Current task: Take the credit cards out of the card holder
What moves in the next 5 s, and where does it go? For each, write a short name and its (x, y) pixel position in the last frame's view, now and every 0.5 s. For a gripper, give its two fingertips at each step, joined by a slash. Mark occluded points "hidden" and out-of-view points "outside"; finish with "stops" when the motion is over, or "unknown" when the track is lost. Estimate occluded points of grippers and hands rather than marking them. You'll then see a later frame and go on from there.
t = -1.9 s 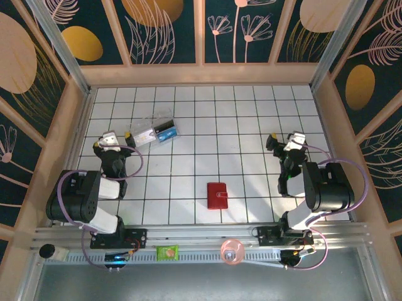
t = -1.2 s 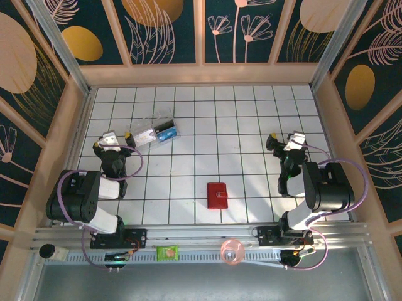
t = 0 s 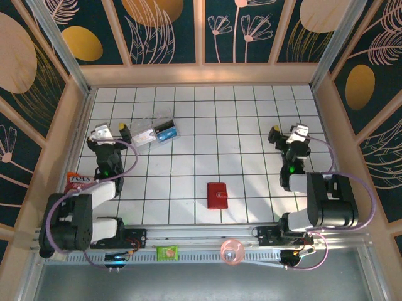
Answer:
clear plastic card box: (154, 131) (154, 131) (154, 131) (154, 131) (154, 131) (157, 132) (168, 134) (189, 139) (195, 140) stops
robot's left gripper: (94, 131)/(116, 121) (84, 137)/(97, 119) (121, 123)/(132, 115) (125, 123)/(133, 118) (125, 125)/(132, 121) (128, 124)/(132, 121) (142, 124)/(146, 121) (164, 126)/(169, 124) (168, 124)/(178, 119) (153, 130)/(169, 122) (151, 139)/(166, 131)
robot's right gripper: (278, 125)/(301, 129) (283, 109)/(299, 121) (257, 117)/(272, 125) (249, 118)/(263, 124) (249, 118)/(263, 123) (249, 119)/(263, 125) (249, 118)/(263, 124) (246, 120)/(260, 125) (233, 127)/(247, 131) (210, 161)/(221, 160) (217, 184)/(226, 185)

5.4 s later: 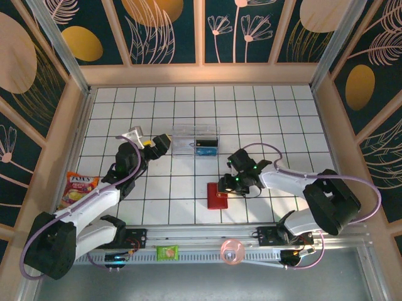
red card holder: (217, 196) (214, 194) (209, 183) (209, 182) (207, 182) (205, 173) (203, 150) (193, 138) (191, 140) stops
robot's left gripper: (150, 137)/(165, 130) (160, 143)/(173, 138) (170, 147)/(181, 144) (169, 148)/(181, 145) (169, 148)/(181, 144) (174, 149)/(184, 148) (182, 143)/(187, 145) (186, 142)/(188, 145) (188, 143)/(189, 144) (189, 141)/(189, 141) (186, 140)/(186, 140)
robot's right gripper: (218, 188)/(225, 189) (217, 185)/(217, 185) (210, 171)/(210, 171) (208, 169)/(216, 168) (208, 170)/(210, 170) (205, 160)/(205, 160) (203, 137)/(203, 137) (197, 125)/(197, 125) (196, 126)/(196, 126) (194, 127)/(203, 127) (186, 136)/(198, 134)

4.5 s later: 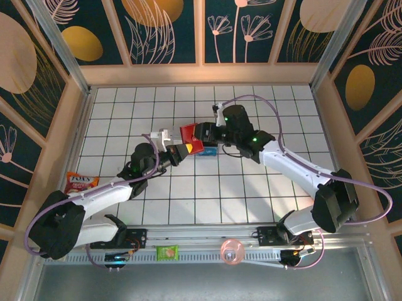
red card holder: (192, 139) (189, 139) (188, 139) (189, 145) (193, 162) (197, 179) (195, 179) (193, 183) (199, 183) stops
robot's left gripper: (189, 141)/(189, 141) (186, 140)/(186, 140) (186, 142)/(186, 142) (187, 143)/(187, 143) (189, 151)/(189, 151) (189, 179)/(194, 177) (185, 172)/(195, 169) (185, 172)/(192, 170) (183, 174)/(191, 172) (183, 176)/(190, 174) (187, 171)/(194, 170)
robot's right gripper: (193, 128)/(203, 127) (186, 136)/(198, 134) (190, 135)/(192, 134) (194, 136)/(194, 136) (209, 145)/(210, 145) (209, 174)/(209, 174) (199, 172)/(199, 172) (192, 170)/(192, 170) (211, 173)/(211, 173) (221, 183)/(231, 182) (221, 157)/(231, 157)

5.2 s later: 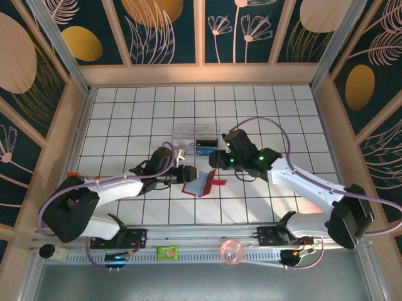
robot's left gripper: (193, 170)/(199, 169) (186, 171)/(194, 170) (179, 175)/(190, 173) (185, 175)/(193, 172) (192, 174)/(198, 172) (190, 174)/(195, 172) (190, 172)/(193, 171) stops
robot's right gripper: (209, 157)/(219, 156) (206, 175)/(210, 174) (218, 184)/(219, 184) (217, 181)/(218, 181) (214, 178)/(215, 178) (213, 178)/(215, 178) (213, 178)/(215, 178) (213, 178)/(215, 178) (212, 178)/(216, 177) (206, 175)/(214, 173) (210, 172)/(220, 170)

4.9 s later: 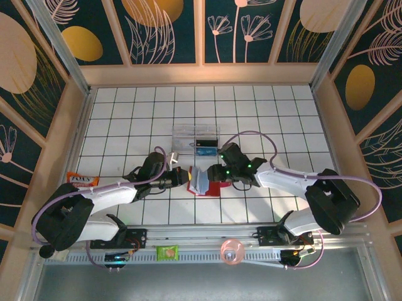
white credit card: hidden (199, 182) (195, 184) (195, 184) (197, 184) (198, 184) (198, 184) (198, 184) (201, 183) (209, 180) (207, 180)
robot's left gripper: (191, 172)/(191, 172) (190, 174)/(191, 173) (178, 175)/(185, 172) (186, 174)/(190, 173) (186, 174)/(190, 173) (191, 171)/(192, 171) (194, 176)/(194, 176) stops
robot's right gripper: (208, 172)/(218, 170) (215, 165)/(221, 164) (202, 173)/(208, 171) (198, 178)/(202, 177) (204, 180)/(208, 180) (199, 175)/(203, 175) (199, 176)/(203, 177) (200, 179)/(204, 180) (201, 179)/(201, 179) (213, 175)/(213, 175) (207, 176)/(207, 176)

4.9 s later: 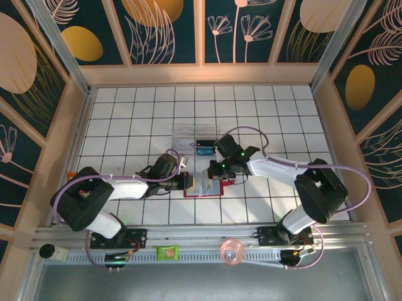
white credit card: (207, 180) (207, 182) (210, 172) (198, 151) (187, 136) (183, 144) stops
robot's left gripper: (195, 177)/(195, 177) (195, 177)/(195, 177) (195, 176)/(195, 176) (181, 156)/(190, 154) (159, 161)/(173, 154) (151, 163)/(167, 154) stops
robot's right gripper: (207, 174)/(207, 174) (204, 177)/(207, 177) (209, 168)/(209, 168) (205, 144)/(205, 144) (186, 129)/(186, 128) (179, 134)/(179, 134) (177, 138)/(177, 138) (181, 137)/(181, 137) (181, 139)/(181, 139) stops

